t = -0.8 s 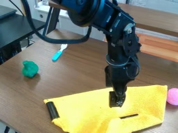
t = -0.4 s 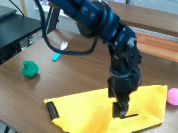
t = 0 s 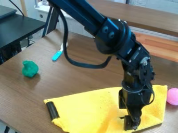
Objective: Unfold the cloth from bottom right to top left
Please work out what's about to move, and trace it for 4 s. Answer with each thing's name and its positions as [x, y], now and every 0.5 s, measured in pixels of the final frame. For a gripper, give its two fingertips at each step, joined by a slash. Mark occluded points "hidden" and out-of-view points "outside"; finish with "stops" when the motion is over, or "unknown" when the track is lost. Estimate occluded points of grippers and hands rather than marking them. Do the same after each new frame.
yellow cloth: [107, 111] [107, 111] [107, 111] [107, 110] [107, 108] [108, 103] [109, 98] [108, 94] [107, 91]
black robot gripper: [122, 108]/[127, 130] [126, 112]/[131, 129] [128, 122]/[130, 126] [120, 107]/[122, 110] [114, 92]/[115, 95] [109, 78]/[111, 80] [105, 63]/[107, 65] [103, 54]/[105, 56] [106, 49]/[107, 52]

